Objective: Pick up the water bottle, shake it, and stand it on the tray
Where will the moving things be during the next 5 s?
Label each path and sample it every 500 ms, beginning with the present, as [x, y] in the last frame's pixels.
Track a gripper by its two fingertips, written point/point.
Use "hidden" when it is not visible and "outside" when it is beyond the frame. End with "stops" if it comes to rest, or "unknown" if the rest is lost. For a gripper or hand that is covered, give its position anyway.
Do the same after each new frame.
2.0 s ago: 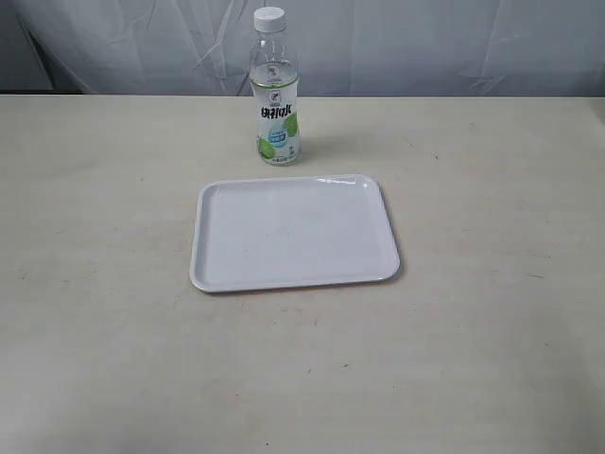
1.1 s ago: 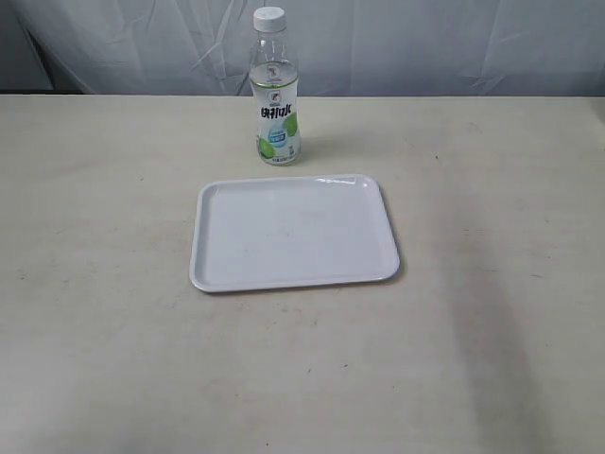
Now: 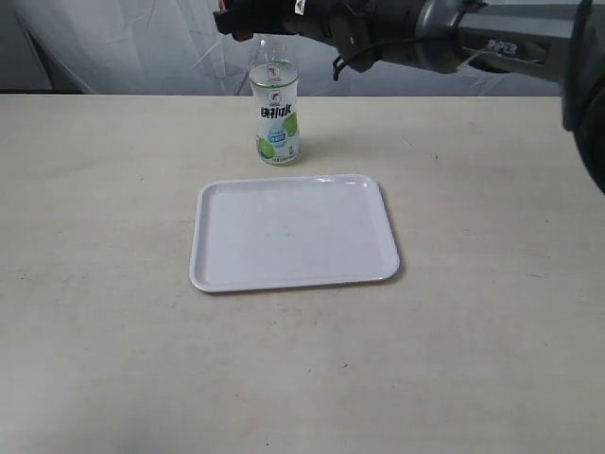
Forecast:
clear water bottle with white cap: [275, 91] [275, 91] [270, 92] [263, 26] [269, 40] [283, 108] [311, 184] [297, 102] [282, 104] [384, 74] [348, 97]
robot's right gripper: [228, 0]/outside [226, 48]/[278, 28] [236, 82]/[278, 65] outside [199, 106]/[255, 82] [223, 103]/[287, 74] [256, 170]/[317, 137] [240, 78]/[313, 42] [221, 79]/[297, 50] [334, 46]/[402, 28] [226, 113]/[292, 76]

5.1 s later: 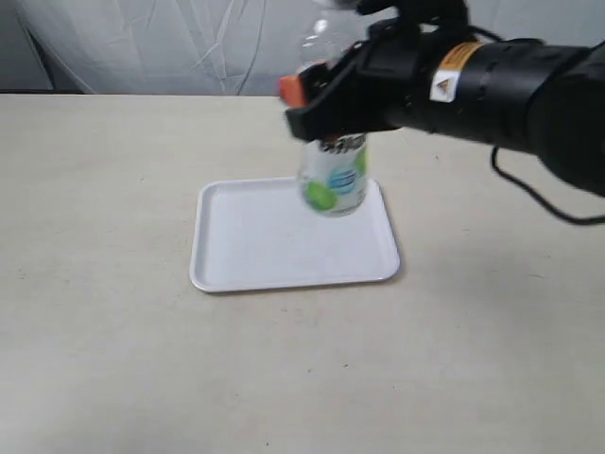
clear water bottle with white cap: [334, 104] [243, 136] [338, 88] [348, 103] [324, 139] [306, 168] stops
robot's right gripper: [285, 88]/[349, 57] [170, 126]/[241, 86] [342, 37]/[409, 19] [267, 71]/[332, 43] [268, 141]/[323, 118] [269, 157]/[322, 134] [271, 161]/[324, 140] [259, 151]/[331, 122] [278, 10]/outside [319, 28]/[321, 27] outside

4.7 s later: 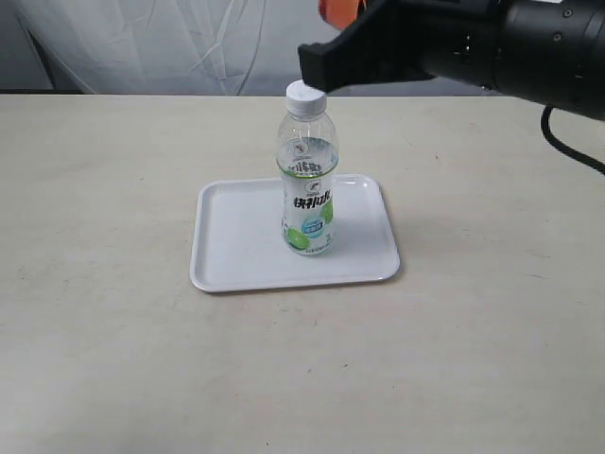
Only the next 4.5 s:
robot's right gripper: [327, 3]/[327, 3] outside outside outside outside outside stops

